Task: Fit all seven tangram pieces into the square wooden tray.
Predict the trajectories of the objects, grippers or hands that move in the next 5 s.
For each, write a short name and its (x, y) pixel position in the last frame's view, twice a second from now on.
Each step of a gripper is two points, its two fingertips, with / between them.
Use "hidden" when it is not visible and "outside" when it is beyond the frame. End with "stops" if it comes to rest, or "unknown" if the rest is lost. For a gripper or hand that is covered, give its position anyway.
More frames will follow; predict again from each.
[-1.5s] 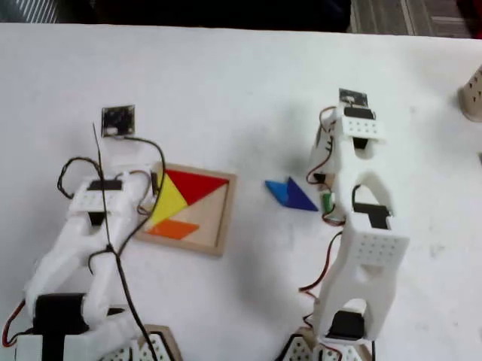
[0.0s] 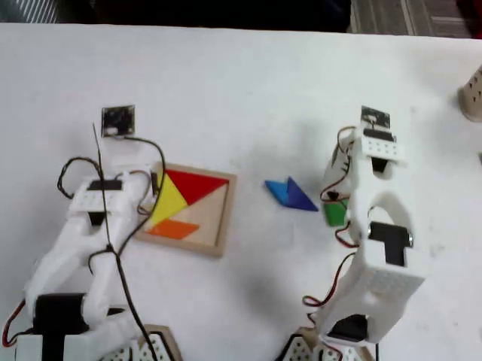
brown small triangle: (344, 191) (347, 192) (350, 194) (351, 195) (352, 195) (353, 195) (354, 194) (355, 193) stops
right gripper: (332, 192)/(354, 198) (337, 191)/(358, 198) (341, 190)/(362, 198) (342, 191)/(363, 198) (342, 191)/(363, 197) (342, 190)/(364, 197) (343, 189)/(364, 196) (345, 188)/(366, 195) stops

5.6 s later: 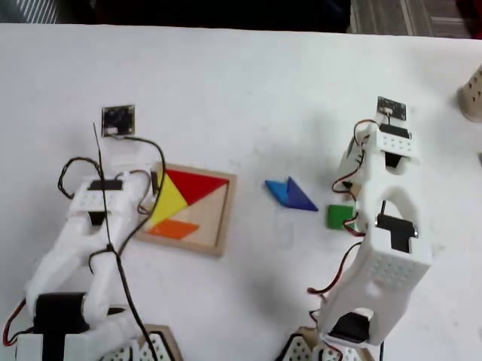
brown small triangle: (356, 192) (356, 192) (356, 192) (355, 193) (352, 194) (345, 199) (345, 199) (344, 200) (343, 200) (342, 200) hidden
green square: (340, 217) (340, 217) (340, 217) (340, 217) (340, 218) (339, 218) (339, 218) (339, 218) (339, 218) (337, 218) (326, 219)
right gripper: (347, 188)/(368, 193) (347, 188)/(368, 193) (347, 189)/(367, 193) (346, 189)/(366, 193) (346, 189)/(365, 193) (346, 187)/(362, 190) (337, 182)/(356, 185) (336, 185)/(355, 190) (335, 189)/(355, 195) (333, 193)/(353, 200) (328, 201)/(347, 205)

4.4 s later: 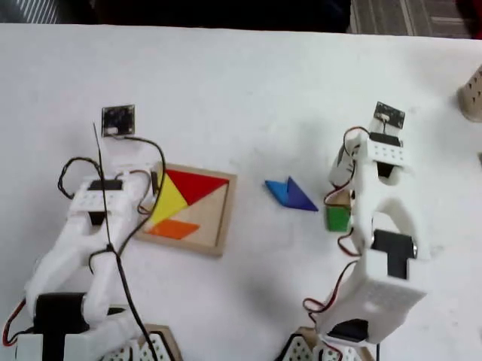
brown small triangle: (342, 200) hidden hidden hidden (339, 205) (340, 204) (342, 203) (343, 203) (337, 202) (326, 201) (288, 197)
green square: (339, 218) (328, 219) (317, 219) (310, 221) stops
dark blue medium triangle: (298, 198) (294, 198) (290, 199) (287, 200) stops
right gripper: (334, 192)/(354, 199) (329, 199)/(348, 204) (324, 207)/(343, 210) (326, 211)/(345, 214) (331, 205)/(349, 213) (332, 199)/(349, 210) (335, 198)/(350, 209) (336, 198)/(350, 208) (330, 197)/(344, 207) (320, 196)/(334, 204) (284, 197)/(299, 195)

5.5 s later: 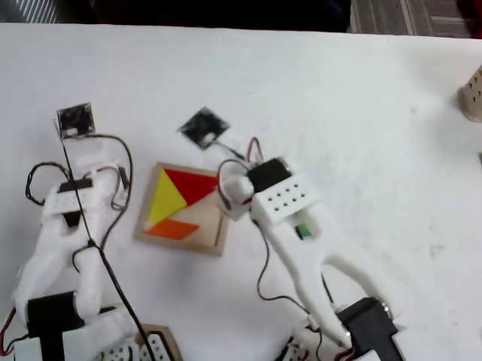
left gripper: (108, 198)/(118, 196) (108, 198)/(118, 196) (107, 198)/(117, 196) (107, 198)/(118, 196) (107, 198)/(118, 196) (108, 198)/(118, 196) (109, 198)/(119, 196) (111, 198)/(122, 196) (115, 198)/(125, 197) (123, 199)/(133, 199) (127, 204)/(138, 205)
right gripper: (238, 216)/(249, 205) (218, 232)/(221, 217) (203, 227)/(206, 212) (197, 224)/(200, 209) (196, 222)/(203, 207) (196, 220)/(207, 206) (218, 217)/(233, 205) (275, 212)/(292, 205) (301, 218)/(319, 213) (300, 222)/(318, 218) (296, 225)/(315, 221)

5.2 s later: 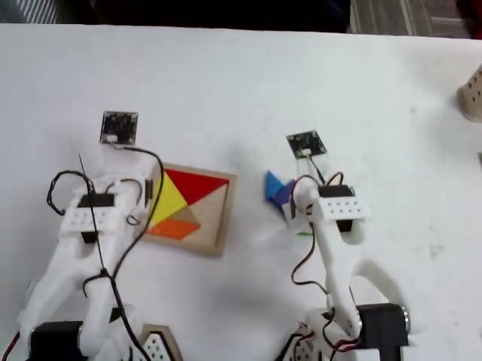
left gripper: (127, 207)/(138, 208) (127, 207)/(140, 208) (127, 207)/(140, 208) (127, 207)/(140, 208) (126, 207)/(139, 208) (122, 207)/(134, 207) (116, 208)/(129, 207) stops
right gripper: (295, 227)/(314, 223) (295, 228)/(315, 224) (294, 229)/(317, 224) (299, 226)/(324, 221) (305, 220)/(330, 215) (292, 218)/(316, 210) (255, 225)/(275, 211) (221, 228)/(239, 210) (214, 226)/(232, 208) (206, 223)/(224, 205) (202, 218)/(221, 201)

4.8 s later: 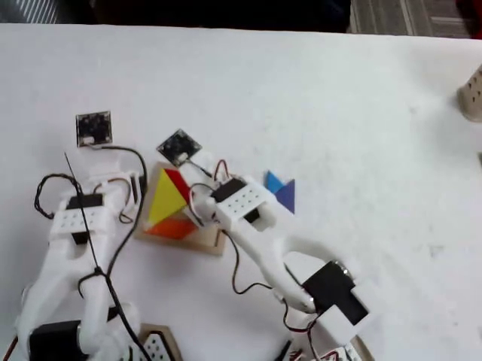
green square: hidden hidden (207, 201) (202, 207) (203, 209) stops
right gripper: (202, 222)/(220, 204) (205, 211)/(224, 196) (218, 201)/(232, 192) (211, 211)/(223, 203) (208, 214)/(220, 206) (205, 217)/(217, 209) (206, 225)/(218, 217) (209, 236)/(220, 227) (215, 234)/(225, 225) (241, 219)/(253, 213) (265, 205)/(278, 201)

